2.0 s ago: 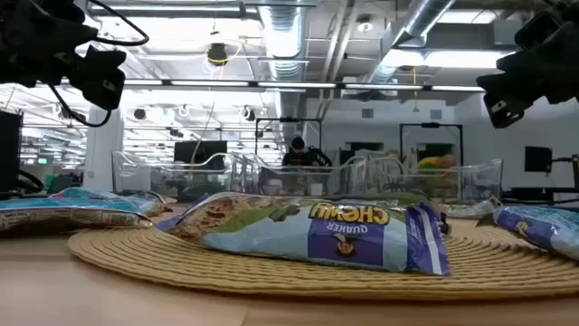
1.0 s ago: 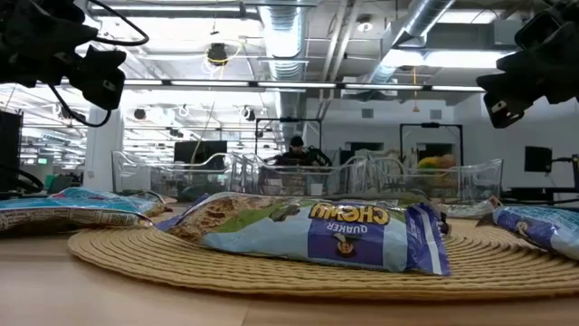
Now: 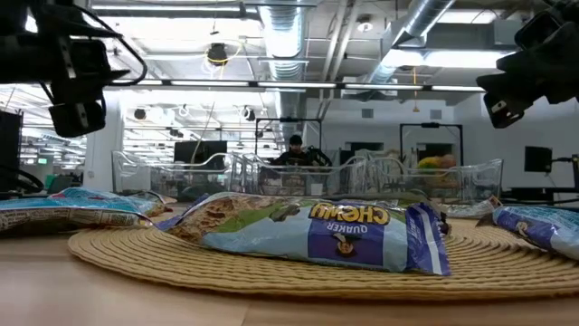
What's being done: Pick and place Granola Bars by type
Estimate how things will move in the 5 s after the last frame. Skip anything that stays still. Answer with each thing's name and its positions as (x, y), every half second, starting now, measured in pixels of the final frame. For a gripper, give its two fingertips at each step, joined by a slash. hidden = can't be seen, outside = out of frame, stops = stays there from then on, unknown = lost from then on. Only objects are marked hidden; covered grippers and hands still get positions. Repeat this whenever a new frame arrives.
robot's left gripper: (129, 73)/(123, 42) (152, 77)/(150, 50) (158, 112)/(170, 98) (131, 163)/(138, 163) (135, 179)/(131, 186) (135, 208)/(128, 214) (142, 199)/(142, 199) (133, 199)/(131, 201) (137, 191)/(133, 199) (137, 186)/(134, 196) (131, 198)/(127, 207)
robot's right gripper: (496, 70)/(480, 83) (489, 71)/(475, 84) outside/(475, 21) outside/(442, 4) (395, 23)/(393, 36) (378, 21)/(379, 33) stops

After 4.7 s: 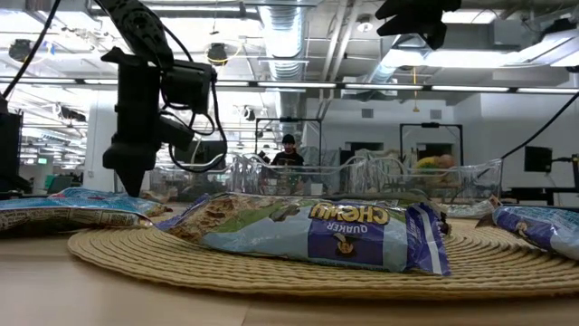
blue granola bar: (140, 198) (138, 197) (136, 196) (146, 178) (195, 115) (195, 154) (195, 193) stops
robot's left gripper: (136, 188)/(133, 197) (128, 200)/(124, 210) (127, 204)/(125, 209) (136, 199)/(136, 200) (203, 88)/(205, 88) (187, 117)/(189, 118) (188, 136)/(196, 137) (240, 60)/(244, 48) outside outside outside
robot's right gripper: (377, 20)/(378, 33) (374, 14)/(375, 27) (374, 14)/(375, 27) (374, 14)/(375, 27) (373, 13)/(374, 26) (373, 13)/(374, 27) (374, 11)/(375, 26) (431, 108)/(440, 112) (454, 173)/(463, 167) (465, 220)/(474, 206) (470, 227)/(479, 219)

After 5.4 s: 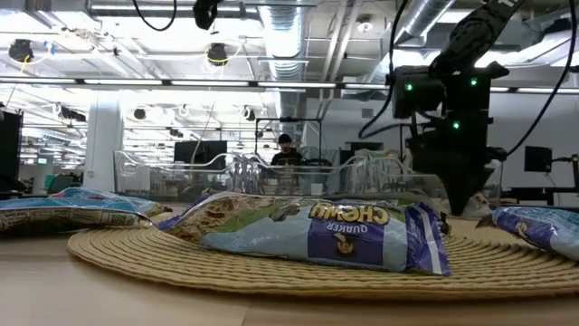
blue and white granola bar: (462, 206) (377, 103) (344, 60) (326, 45) (322, 48) (295, 109) (252, 145) (210, 180) (193, 195) stops
robot's left gripper: outside (252, 45)/(258, 30) (319, 51)/(322, 33) (322, 50)/(325, 32) (323, 43)/(323, 38) (294, 96)/(296, 92) (217, 112)/(220, 111) (195, 123)/(204, 123) (217, 108)/(229, 103) (242, 62)/(254, 52) (246, 57)/(257, 46)
robot's right gripper: (457, 214)/(462, 212) (367, 102)/(371, 109) (335, 48)/(338, 56) (317, 37)/(319, 46) (316, 40)/(318, 49) (342, 92)/(350, 101) (360, 108)/(371, 115) (384, 122)/(394, 128) (393, 160)/(401, 161) (399, 215)/(403, 211) (395, 202)/(396, 201)

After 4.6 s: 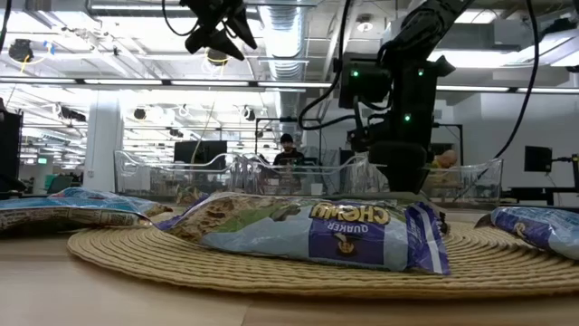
blue granola bar: hidden hidden hidden (343, 65) (340, 58) (338, 55) (337, 53) (316, 75) (251, 115) (206, 139) (220, 182)
robot's left gripper: (244, 59)/(255, 49) (246, 56)/(258, 45) (286, 37)/(295, 19) (323, 47)/(331, 27) (319, 58)/(328, 39) (322, 53)/(330, 34) (327, 44)/(328, 40) (321, 57)/(321, 56) (249, 112)/(249, 112) (200, 113)/(202, 114) (208, 112)/(217, 113)
robot's right gripper: (398, 219)/(403, 214) (389, 189)/(389, 189) (337, 72)/(337, 73) (338, 64)/(338, 65) (335, 60)/(336, 61) (331, 54)/(331, 54) (330, 51)/(330, 52) (335, 63)/(340, 70) (353, 85)/(363, 98) (358, 90)/(367, 101) (361, 86)/(370, 99)

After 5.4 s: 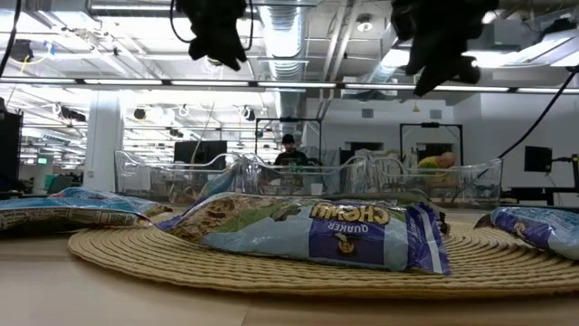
purple Chewy granola bar: (375, 212) (375, 212) (375, 212) (368, 201) (330, 136) (306, 68) (314, 114) (321, 161) (327, 198) stops
robot's left gripper: (239, 69)/(244, 62) (240, 72)/(244, 59) (225, 56)/(229, 39) (220, 52)/(224, 34) (228, 44)/(232, 25) (242, 34)/(247, 16) (243, 39)/(250, 23) (242, 43)/(249, 29) (246, 14)/outside outside outside
robot's right gripper: (410, 78)/(417, 94) (404, 110)/(408, 127) (375, 184)/(376, 191) (380, 228)/(381, 230) (326, 137)/(327, 138) (297, 79)/(298, 80) (324, 134)/(326, 135) (321, 146)/(327, 148) (324, 89)/(331, 98) (406, 3)/(414, 25) (521, 79)/(546, 95)

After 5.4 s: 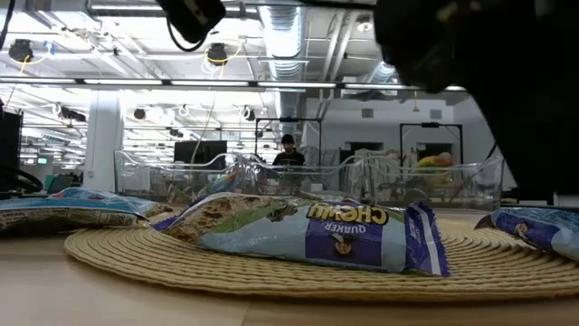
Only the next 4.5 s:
purple Chewy granola bar: (540, 228) (525, 201) (453, 120) (362, 72) (339, 111) (335, 151) (333, 187) hidden hidden hidden
purple Chewy granola bar: (305, 234) (286, 232) (275, 231) stops
round woven placemat: (337, 254) (327, 253) stops
robot's left gripper: outside outside outside (268, 6)/outside (235, 61)/(244, 53) (232, 65)/(241, 57) (249, 39)/(252, 23) (202, 12)/outside outside outside
robot's right gripper: (544, 196)/(574, 196) (577, 261)/outside (432, 108)/(434, 110) (339, 73)/(341, 74) (328, 111)/(329, 112) (318, 118)/(326, 122) (318, 49)/(326, 66) outside/(356, 29) (357, 99)/(368, 134) (340, 223)/(346, 238)

